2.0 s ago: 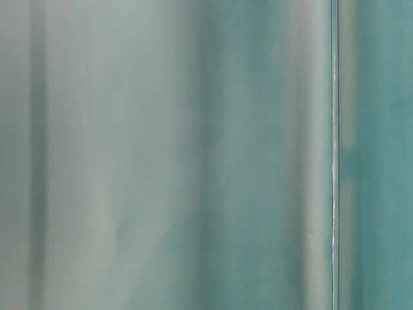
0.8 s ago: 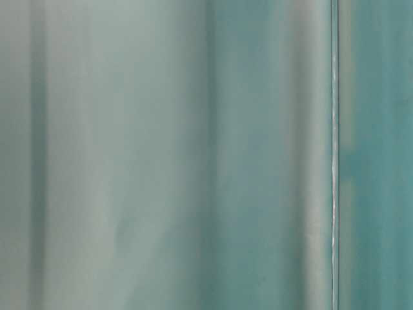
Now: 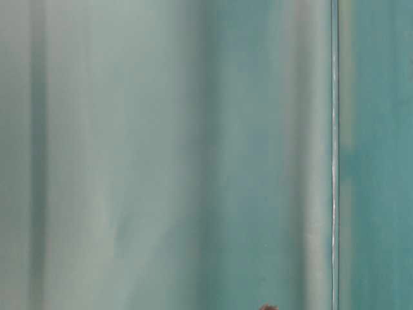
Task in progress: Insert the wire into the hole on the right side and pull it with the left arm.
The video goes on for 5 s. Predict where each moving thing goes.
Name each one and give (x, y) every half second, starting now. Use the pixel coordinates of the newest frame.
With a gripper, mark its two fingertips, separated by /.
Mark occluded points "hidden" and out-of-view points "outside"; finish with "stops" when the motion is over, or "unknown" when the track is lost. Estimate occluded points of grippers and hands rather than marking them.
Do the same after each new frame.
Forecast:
left gripper: (268, 305)/(276, 309) (303, 289)/(315, 308) (337, 277)/(359, 295) (354, 272)/(382, 289) (364, 271)/(392, 287) (365, 271)/(392, 286) (365, 271)/(392, 286) (365, 271)/(392, 286) (364, 271)/(392, 285) (360, 267)/(387, 280) (355, 262)/(382, 275)
right gripper: outside (334, 10)/(355, 0) (363, 20)/(387, 0) (393, 32)/(412, 6) (412, 58)/(412, 30) outside outside outside outside outside outside

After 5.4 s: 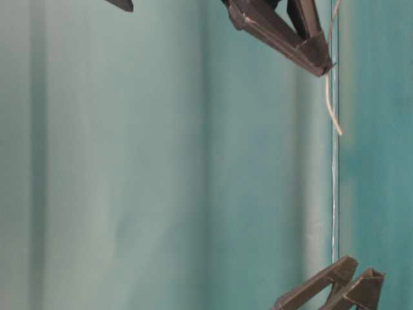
thin white wire: (328, 68) (348, 63) (372, 59) (390, 59) hidden hidden hidden hidden hidden hidden hidden
left gripper: (352, 259)/(378, 271) (350, 258)/(375, 278) (367, 260)/(390, 287) (400, 260)/(412, 291) (406, 256)/(412, 287) outside outside outside outside outside outside
right gripper: (325, 72)/(331, 67) (342, 47)/(350, 40) (364, 29)/(374, 21) (382, 26)/(392, 17) outside outside outside outside outside outside outside

